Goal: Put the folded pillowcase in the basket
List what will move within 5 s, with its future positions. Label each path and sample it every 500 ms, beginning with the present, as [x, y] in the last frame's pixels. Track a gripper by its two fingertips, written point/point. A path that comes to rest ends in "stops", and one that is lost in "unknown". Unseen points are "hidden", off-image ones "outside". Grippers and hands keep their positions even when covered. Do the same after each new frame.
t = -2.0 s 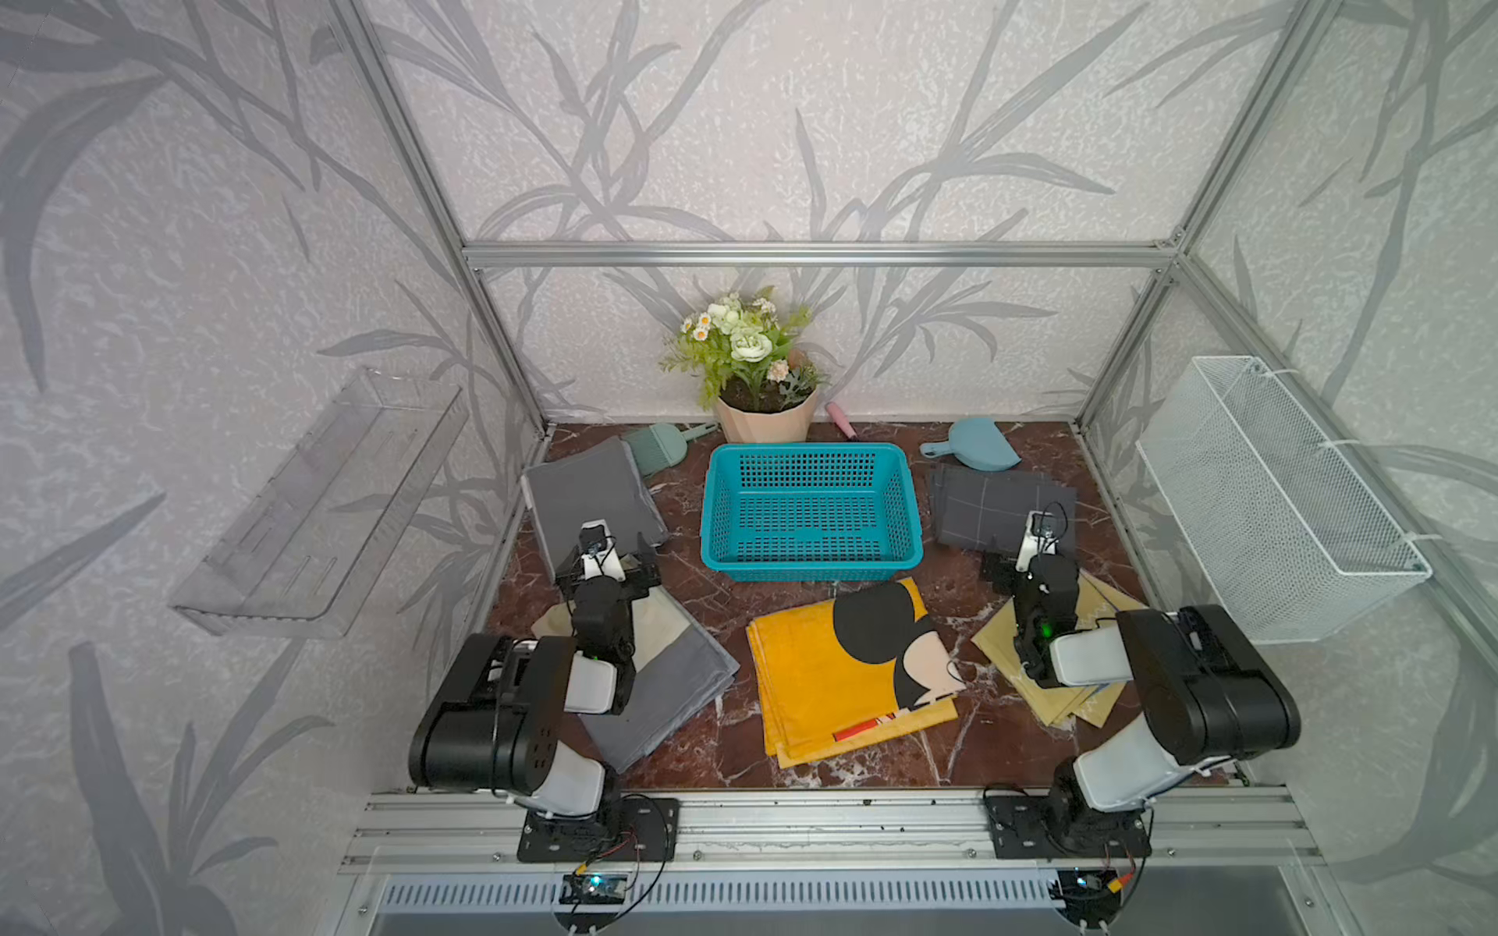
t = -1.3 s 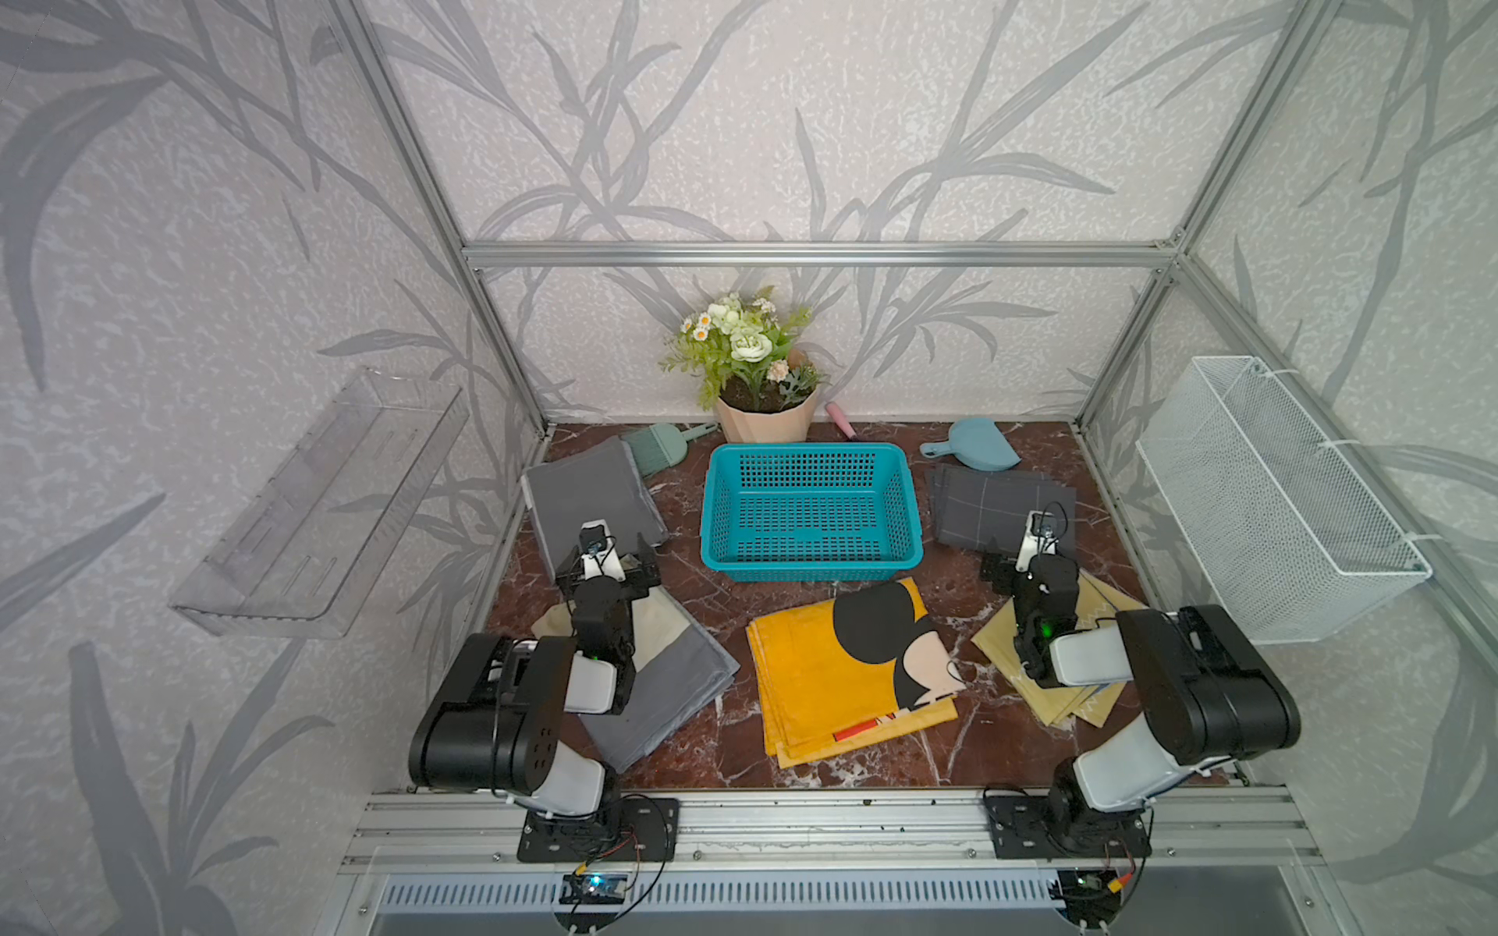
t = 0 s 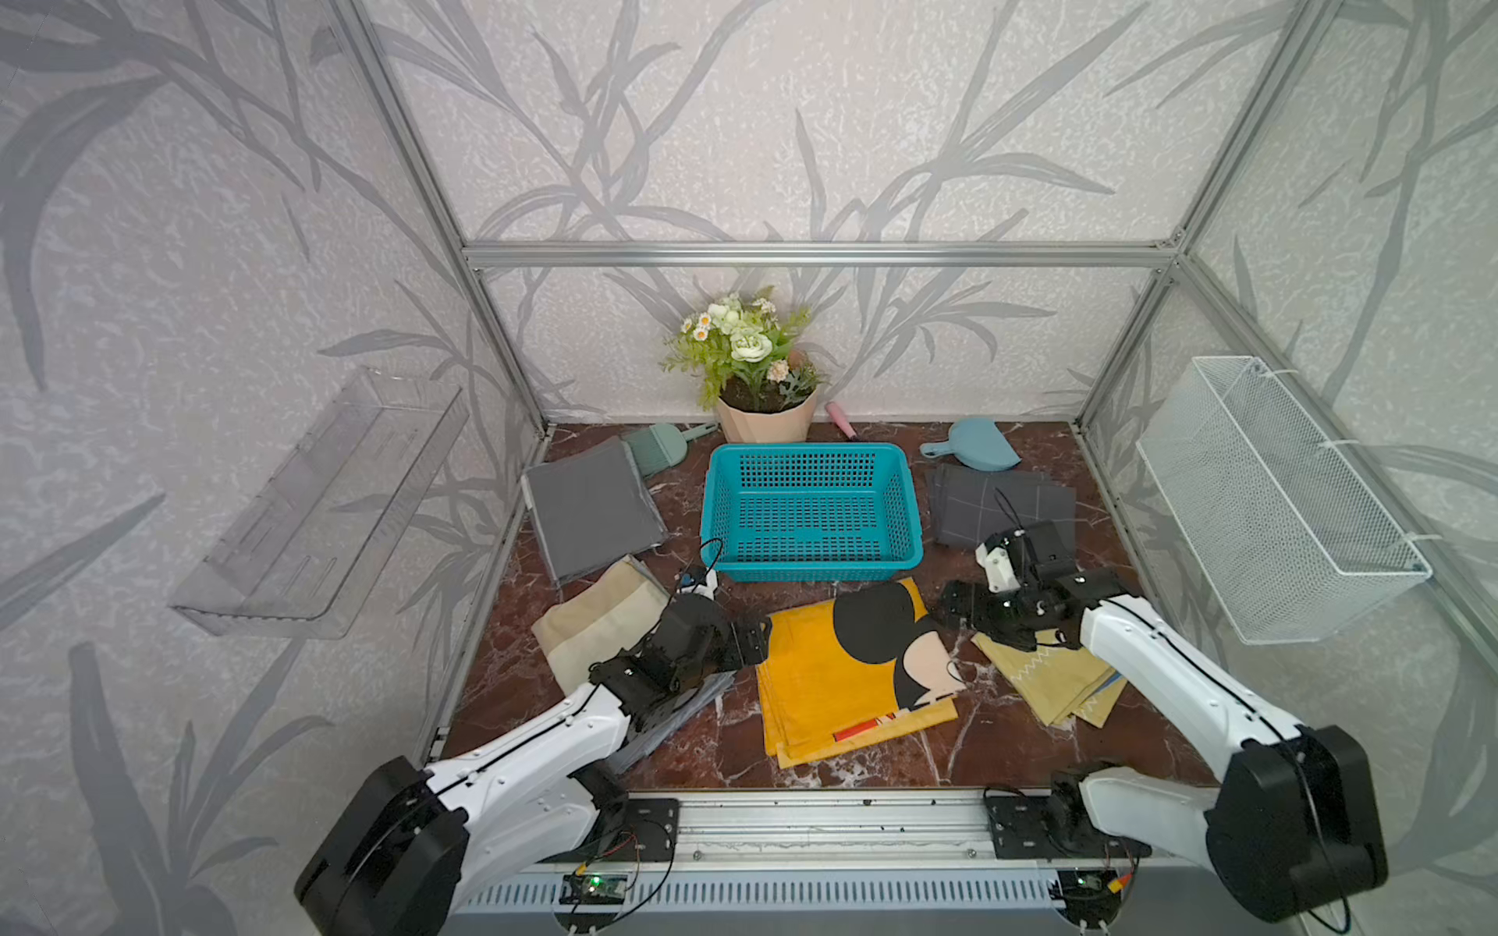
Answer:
orange cartoon pillowcase: [852, 672] [852, 672] [851, 672] [850, 654] [850, 566] [822, 498] [810, 503] [814, 511] stops
robot's left gripper: [715, 632]/[768, 621] [746, 653]/[794, 644] [768, 661]/[776, 660] [780, 639]/[782, 639] [793, 543]/[796, 543] [750, 477]/[753, 477] [749, 479]/[751, 478] [742, 483]/[750, 482] [722, 471]/[762, 467] [766, 472]/[811, 475] [804, 538]/[848, 545]
robot's right gripper: [932, 613]/[982, 629] [902, 627]/[948, 640] [902, 649]/[913, 651] [911, 638]/[913, 638] [898, 544]/[899, 544] [878, 479]/[879, 479] [865, 492]/[866, 492] [859, 503]/[876, 506] [857, 468]/[904, 473] [959, 504]/[1016, 519] [986, 621]/[1033, 642]

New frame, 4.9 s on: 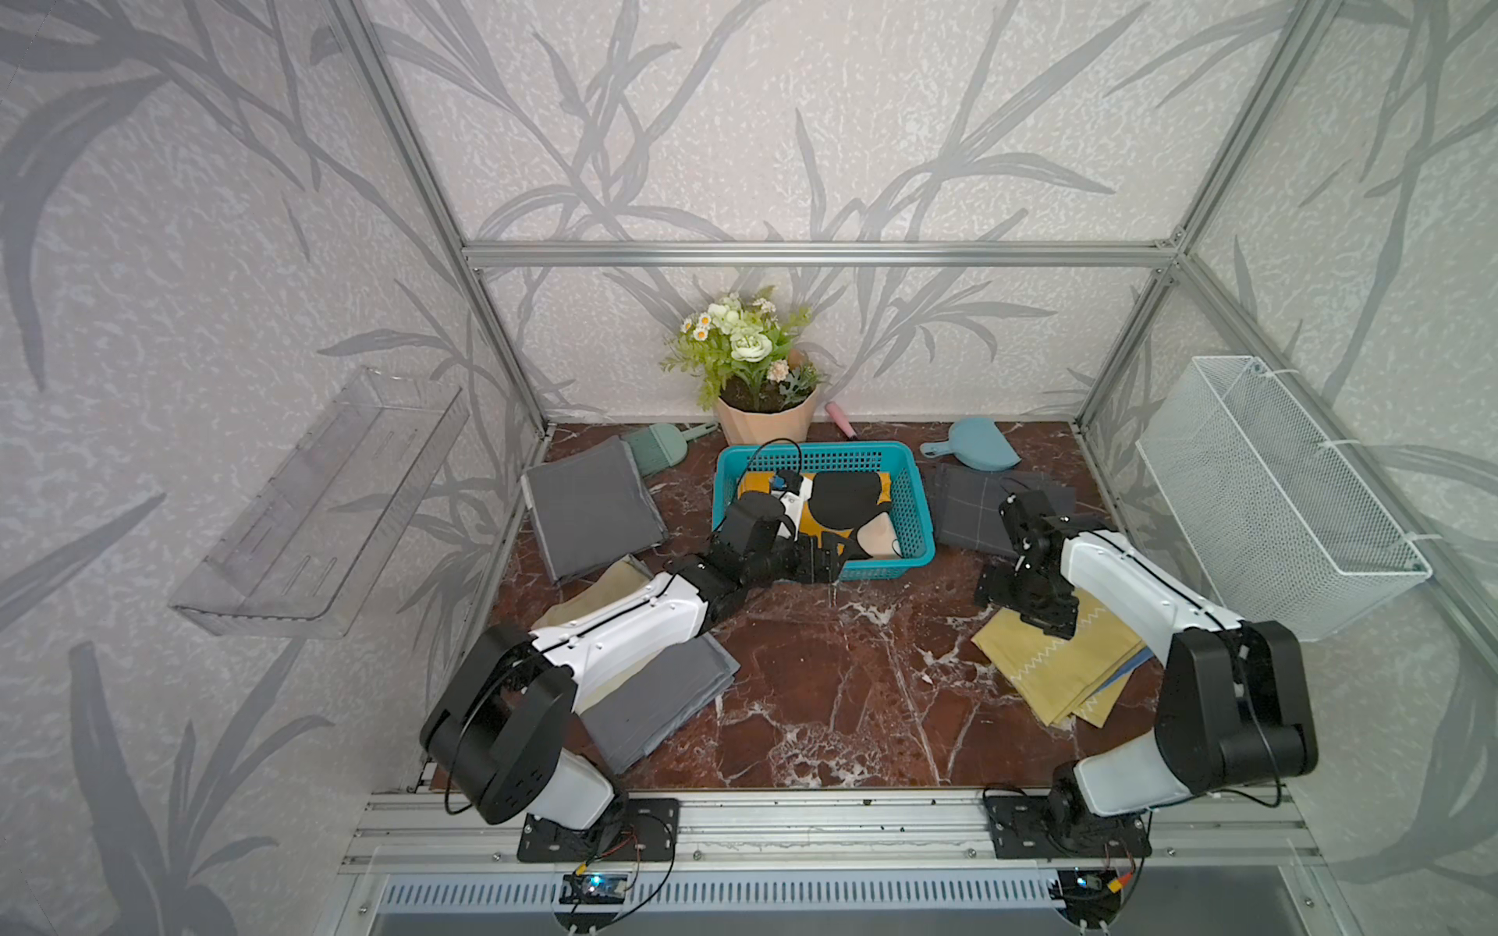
pale yellow pillowcase: [1065, 641] [1067, 646] [985, 638] [960, 636] [957, 636] [948, 640] [904, 643] [900, 643] [901, 643] [897, 642] [887, 647]
robot's left gripper: [806, 537]/[849, 544] [799, 547]/[843, 554] [788, 551]/[833, 558] [779, 571]/[826, 575] [817, 589]/[864, 597] [811, 588]/[861, 596] [797, 592]/[849, 600] [786, 629]/[836, 639] [806, 652]/[851, 662] [820, 652]/[865, 662] [829, 665]/[833, 665]
robot's right gripper: [985, 606]/[1043, 629] [993, 646]/[996, 648] [932, 644]/[934, 645] [895, 586]/[943, 618] [986, 593]/[1039, 624] [980, 615]/[1034, 647] [907, 663]/[962, 689] [942, 624]/[996, 652] [924, 624]/[974, 646] [903, 620]/[948, 640] [914, 637]/[925, 642]

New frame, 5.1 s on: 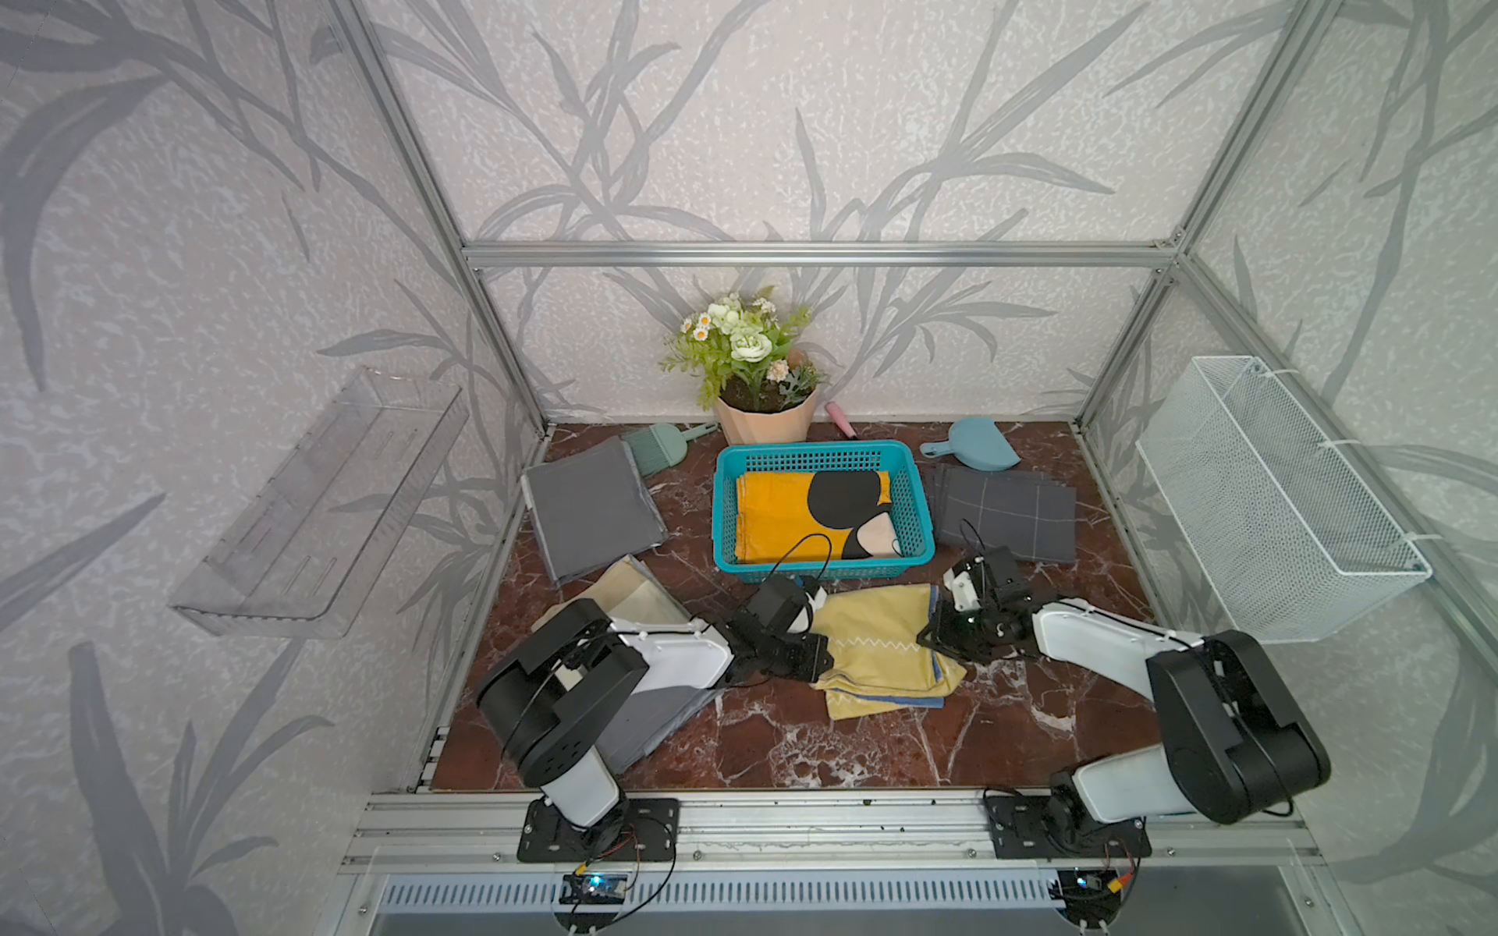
pale yellow pillowcase: [885, 648] [890, 651] [891, 580] [867, 523] [827, 505] [815, 509] stops
robot's left gripper: [828, 664]/[831, 665] [840, 646]/[843, 647] [863, 586]/[866, 588] [817, 503]/[820, 504] [768, 491]/[771, 492] [762, 509]/[774, 509] [752, 495]/[781, 494] [775, 485]/[776, 485] [763, 503]/[764, 503] [757, 495]/[782, 490] [766, 481]/[799, 477]
robot's right gripper: [917, 641]/[923, 643] [916, 641]/[918, 642] [922, 571]/[925, 571] [889, 510]/[892, 510] [860, 486]/[863, 486] [853, 492]/[874, 494] [851, 471]/[877, 471] [847, 484]/[847, 484] [859, 507]/[859, 507] [843, 492]/[888, 493] [932, 474]/[982, 486]

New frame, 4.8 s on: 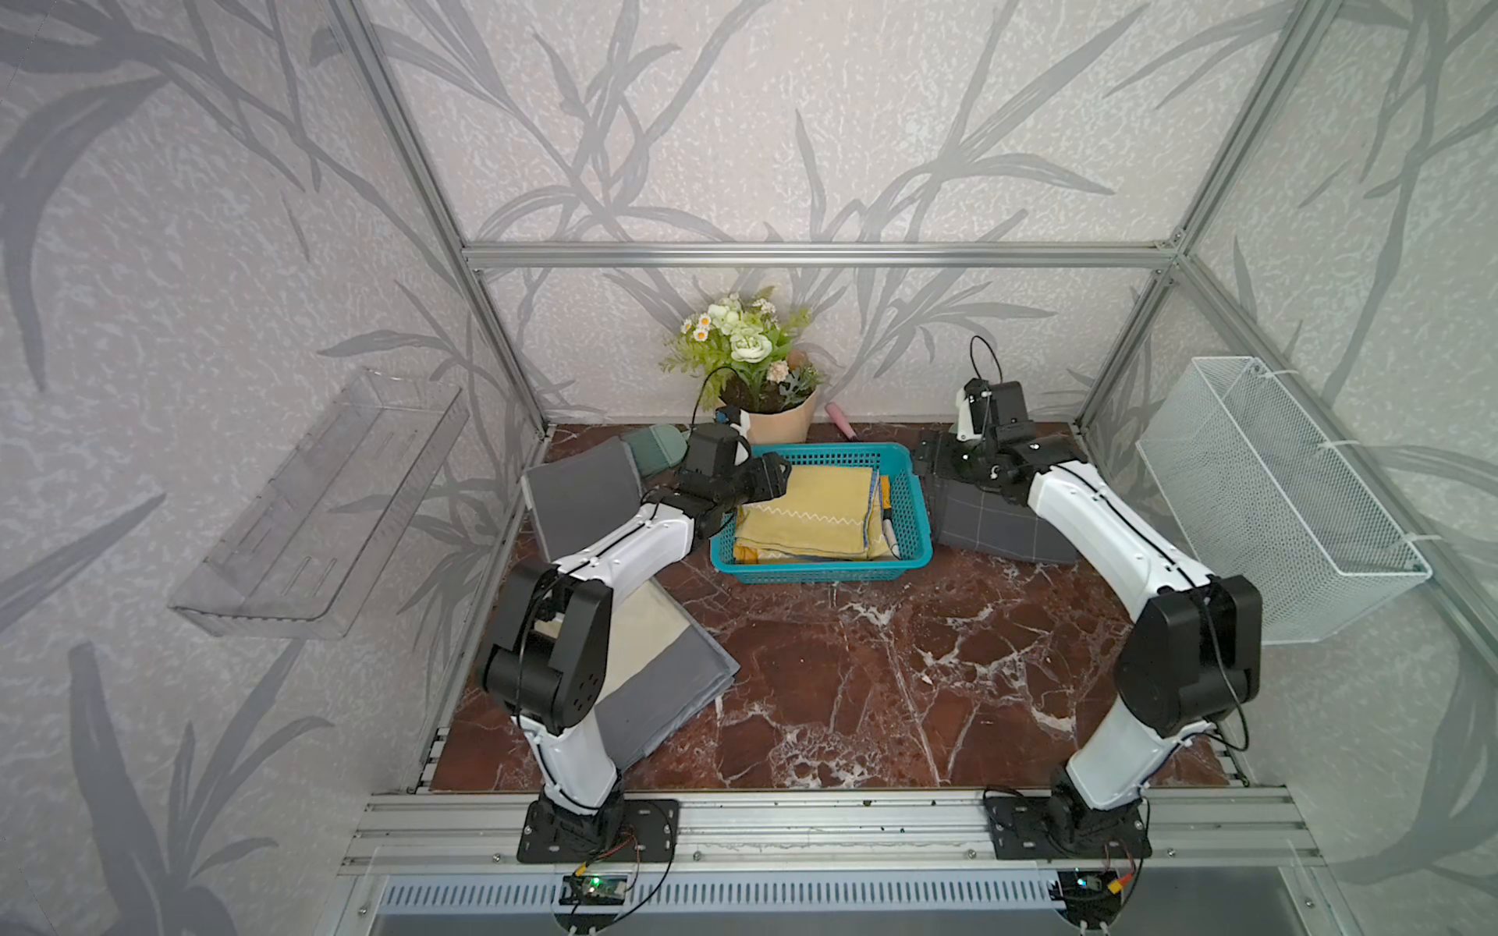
dark grey checked pillowcase: [1002, 512] [1002, 512] [1004, 515] [1012, 565] [1006, 616] [945, 644] [890, 656] [887, 658] [887, 658] [884, 659] [874, 661]
robot's left gripper: [759, 471]/[791, 466] [775, 518]/[808, 515] [774, 527]/[808, 525] [772, 527]/[807, 525] [769, 526]/[806, 523] [751, 528]/[790, 525] [720, 591]/[762, 586] [761, 647]/[810, 650] [793, 671]/[842, 675] [816, 672]/[854, 674] [826, 678]/[829, 678]
robot's right gripper: [911, 449]/[962, 459] [934, 511]/[980, 518] [935, 524]/[971, 529] [957, 551]/[959, 552] [945, 644]/[948, 645] [900, 703]/[902, 703] [823, 703]/[840, 702] [876, 621]/[930, 633] [920, 639]/[973, 661] [894, 632]/[934, 650] [906, 654]/[909, 655]

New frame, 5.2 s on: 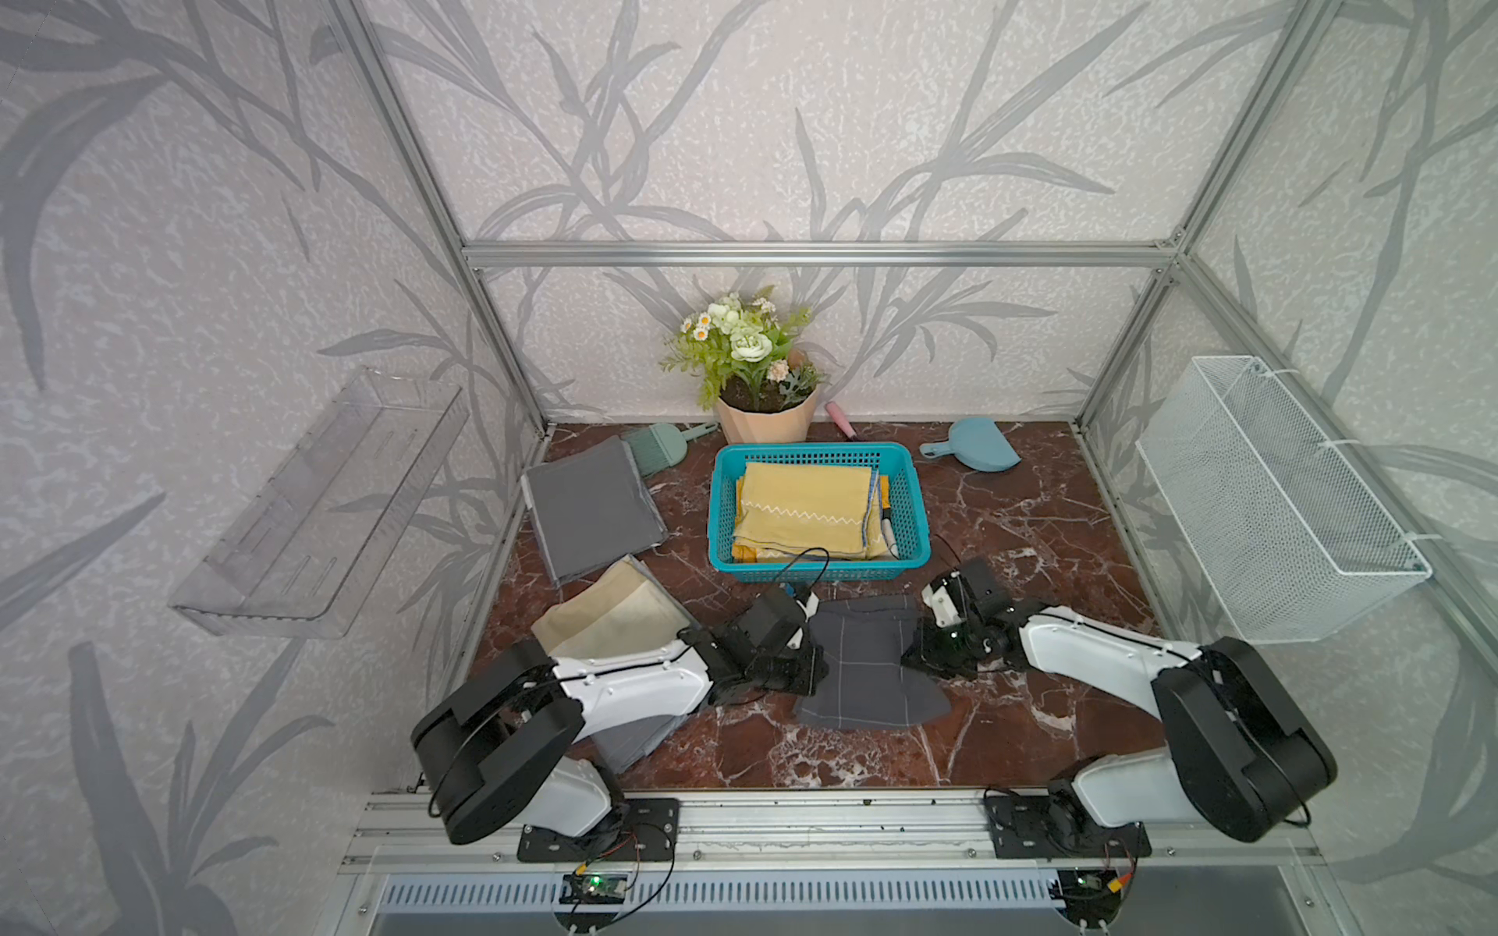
dark grey checked pillowcase: [868, 662] [875, 632] [880, 555] [836, 505] [823, 489] [817, 506] stops
robot's left gripper: [823, 671]/[826, 672] [839, 634]/[841, 634] [833, 559]/[836, 560] [777, 490]/[780, 490] [769, 495]/[772, 495] [760, 513]/[773, 512] [742, 489]/[772, 485] [778, 487]/[780, 487] [767, 509]/[768, 509] [749, 478]/[779, 473] [736, 507]/[768, 502]
robot's right gripper: [903, 662]/[905, 663] [891, 621]/[893, 622] [892, 555]/[895, 555] [876, 506]/[878, 506] [863, 476]/[865, 476] [854, 498]/[873, 500] [856, 472]/[891, 473] [848, 494]/[851, 494] [847, 511]/[852, 511] [853, 470]/[895, 471] [892, 495]/[934, 499]

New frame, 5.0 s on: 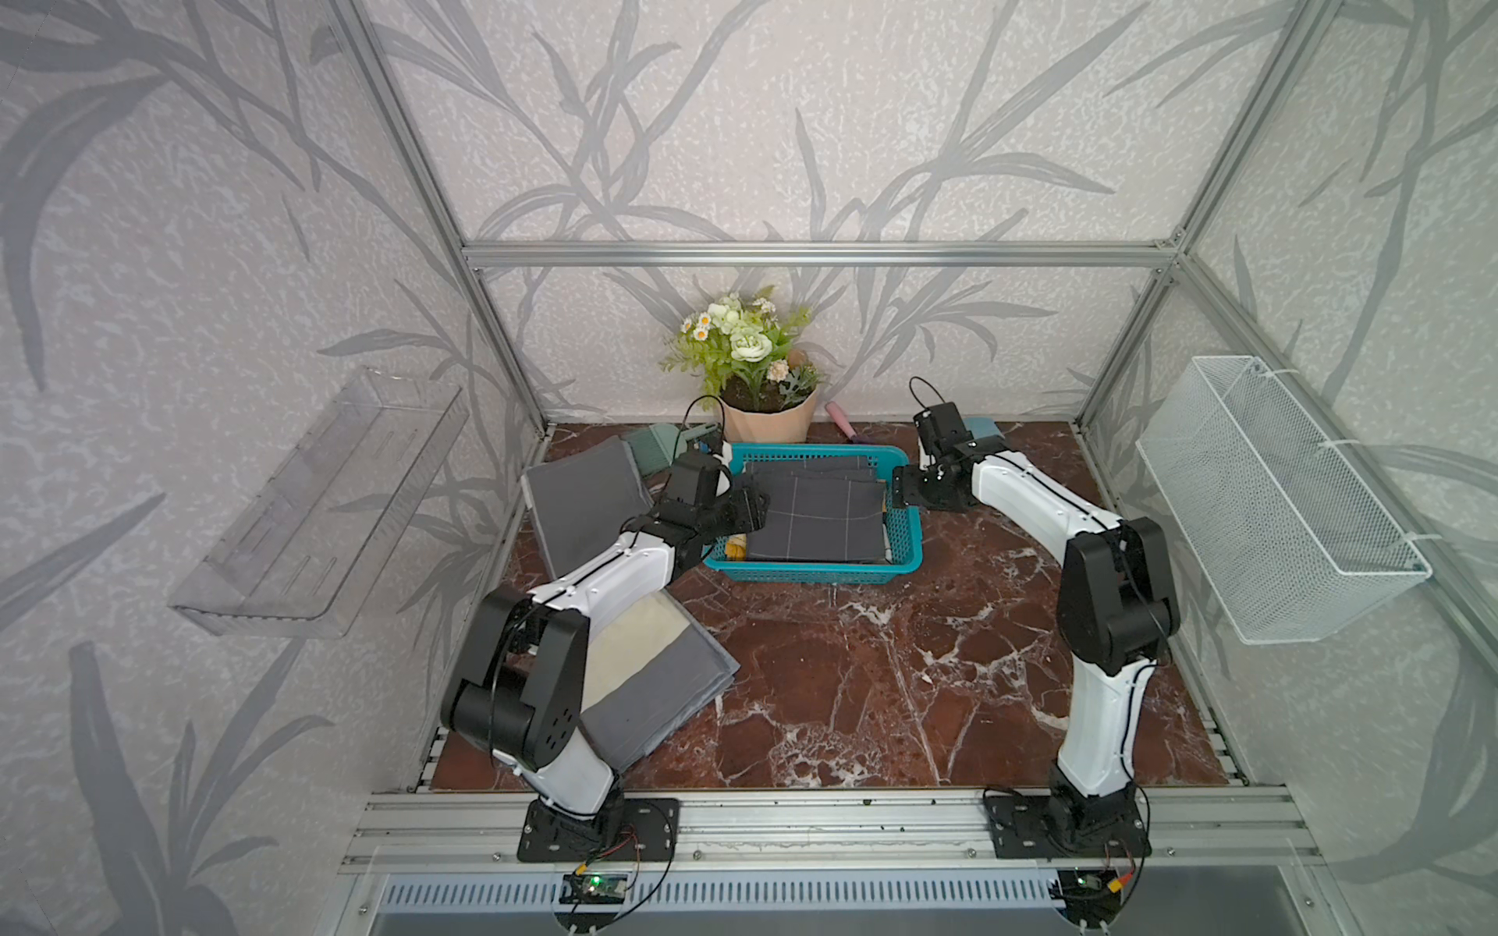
orange cartoon pillowcase: [808, 517] [810, 517] [833, 517] [848, 517] stops
pale yellow pillowcase: [808, 515] [810, 515] [833, 515] [850, 515] stops
dark grey checked pillowcase: [814, 510] [814, 510] [838, 510] [852, 510] stops
beige and grey striped pillowcase: [634, 662] [634, 662] [634, 662] [634, 662] [634, 662] [634, 662] [638, 664] [679, 662] [745, 658] [798, 655] [796, 655]
teal plastic basket: [812, 510] [814, 510] [838, 510] [854, 510] stops
robot's left gripper: [737, 503]/[768, 499] [732, 517]/[764, 512] [725, 516]/[758, 511] [711, 518]/[748, 511] [666, 500]/[709, 488] [599, 484]/[646, 462] [602, 490]/[649, 469] [607, 495]/[654, 474] [665, 525]/[710, 511] [688, 591]/[730, 578] [690, 592]/[733, 578]
robot's right gripper: [892, 492]/[935, 496] [902, 504]/[909, 505] [927, 506]/[935, 507] [940, 497]/[992, 510] [808, 599]/[855, 591] [689, 668]/[729, 654] [706, 674]/[725, 667] [780, 679]/[781, 678] [872, 621]/[908, 620] [866, 659]/[913, 677] [850, 664]/[880, 679]

